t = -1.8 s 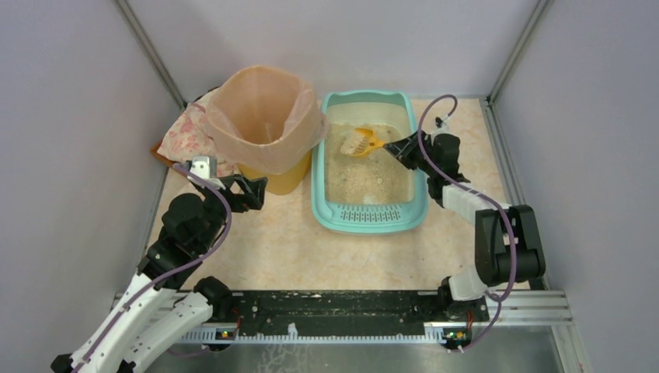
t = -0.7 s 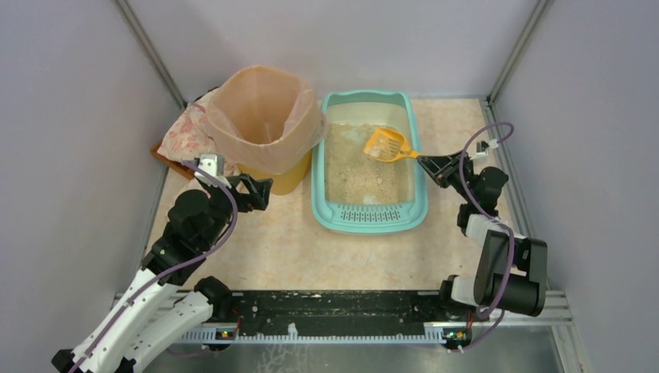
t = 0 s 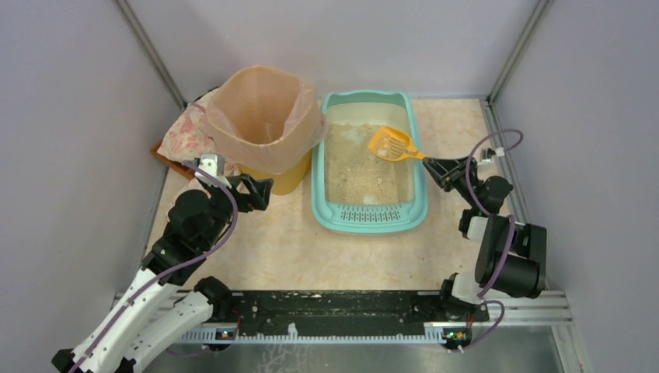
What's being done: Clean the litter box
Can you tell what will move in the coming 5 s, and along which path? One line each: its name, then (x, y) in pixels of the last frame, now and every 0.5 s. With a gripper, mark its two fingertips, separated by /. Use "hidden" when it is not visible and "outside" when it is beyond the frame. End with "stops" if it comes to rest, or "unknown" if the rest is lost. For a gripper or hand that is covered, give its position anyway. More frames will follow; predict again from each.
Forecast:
yellow litter scoop: (394, 145) (389, 149) (376, 158) (373, 160) (376, 125) (328, 96) (294, 98) (269, 106) (270, 89) (302, 70) (388, 102)
pale litter clump: (382, 152) (378, 156) (364, 164) (362, 166) (361, 132) (315, 105) (285, 110) (264, 122) hidden hidden hidden
robot's right gripper: (425, 158)/(424, 160) (419, 158)/(419, 160) (408, 162)/(409, 164) (405, 164)/(405, 166) (407, 133)/(407, 135) (365, 90)/(366, 92) (310, 91)/(312, 91) (278, 112)/(282, 108) (282, 105)/(286, 102) (322, 81)/(327, 78) (404, 113)/(408, 113)

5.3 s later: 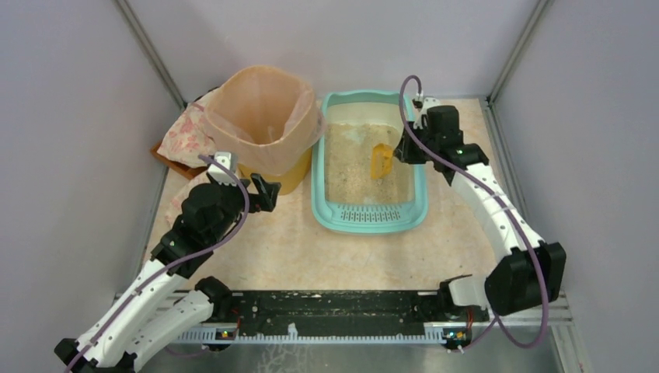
yellow litter scoop: (384, 160) (377, 159) (366, 157) (355, 158) (353, 159) (356, 161) (356, 160) (351, 158) stops
robot's right gripper: (396, 152)/(400, 152) (388, 151)/(392, 152) (378, 148)/(381, 148) (367, 154)/(370, 155) (366, 156)/(368, 157) (373, 156)/(376, 157) (378, 152)/(382, 152) (360, 154)/(363, 155) (360, 155)/(362, 156) (361, 152)/(363, 154) (365, 151)/(366, 152)

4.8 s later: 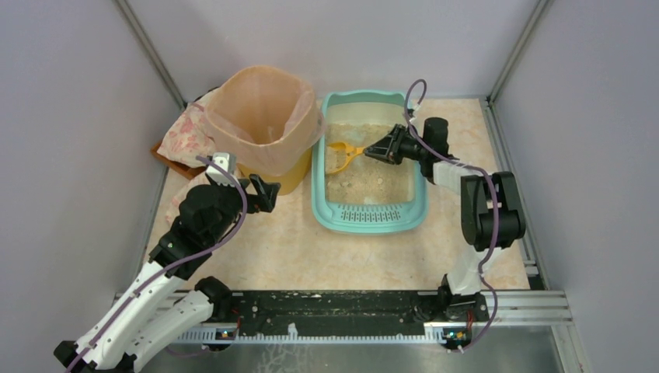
yellow litter scoop: (345, 156) (351, 157) (358, 159) (365, 159) (374, 154) (379, 151) (375, 158) (370, 163) (367, 165) (365, 164) (371, 163)
robot's right gripper: (364, 151)/(365, 152) (369, 151)/(370, 152) (376, 155)/(378, 156) (397, 157)/(398, 159) (405, 157)/(405, 159) (408, 156)/(408, 157) (405, 162)/(405, 164) (397, 168)/(397, 170) stops

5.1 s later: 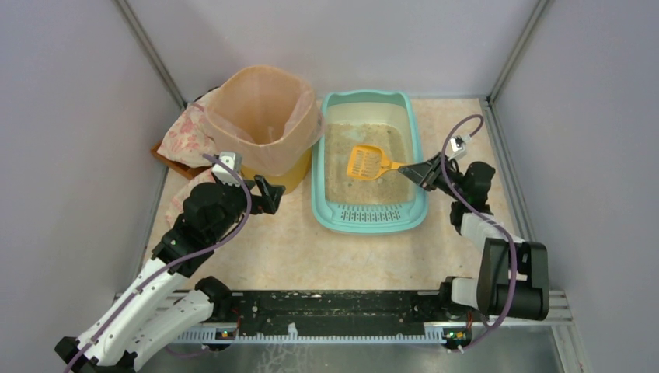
yellow litter scoop: (373, 163) (385, 143) (393, 150) (385, 147) (374, 144) (351, 146) (343, 148) (342, 148) (344, 145) (360, 145) (361, 144)
robot's right gripper: (400, 167)/(401, 168) (415, 139)/(418, 141) (406, 147)/(410, 148) (399, 140)/(403, 141) (386, 139)/(389, 140) (362, 148)/(366, 149) (355, 154)/(358, 155) (354, 157)/(356, 158) (361, 153)/(363, 154) (379, 160)/(382, 161) (386, 157)/(387, 158)

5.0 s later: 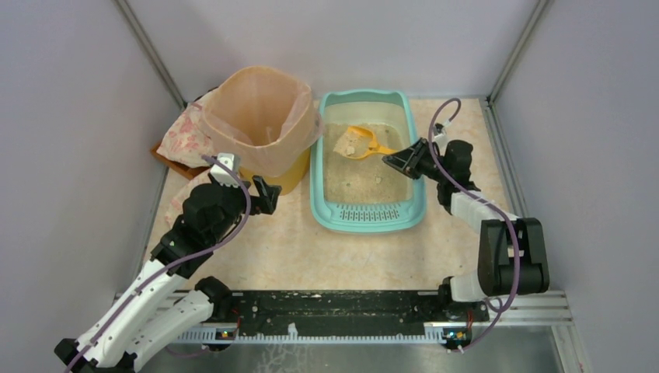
yellow litter scoop: (361, 144) (370, 140) (371, 142) (371, 144) (370, 145) (370, 142) (368, 142) (361, 119) (326, 88) (282, 90) (255, 109)
pale litter clump: (350, 149) (360, 144) (364, 148) (366, 151) (363, 153) (362, 150) (359, 150) (348, 127) (314, 98) (275, 102) hidden
robot's right gripper: (385, 157)/(387, 158) (392, 155)/(393, 157) (396, 154)/(397, 156) (394, 159)/(395, 161) (392, 159)/(393, 161) (391, 159)/(393, 160) (392, 162)/(394, 162) (390, 143)/(391, 144) (353, 93)/(354, 93) (309, 98)/(312, 97) (279, 124)/(282, 120)

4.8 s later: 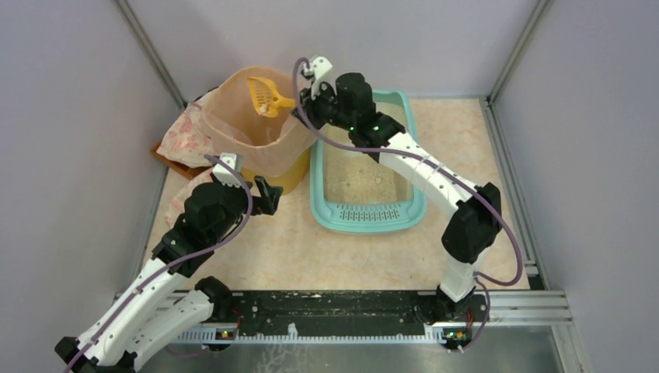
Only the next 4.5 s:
yellow litter scoop: (269, 98) (256, 97) (307, 112) (358, 127) (381, 140) (395, 162) (403, 170) (396, 172) (382, 169) (362, 167)
robot's left gripper: (253, 183)/(282, 187) (253, 183)/(281, 187) (261, 183)/(288, 187) (282, 124)/(309, 134) (310, 85)/(340, 90) (307, 72)/(338, 77) (312, 76)/(342, 81) (309, 78)/(339, 84) stops
robot's right gripper: (291, 111)/(294, 108) (279, 113)/(282, 108) (383, 87)/(388, 85) (392, 136)/(395, 137) (402, 131)/(406, 133) (408, 163)/(413, 164) (412, 170)/(417, 171) (400, 168)/(405, 168) (389, 165)/(393, 166) (372, 166)/(376, 167)

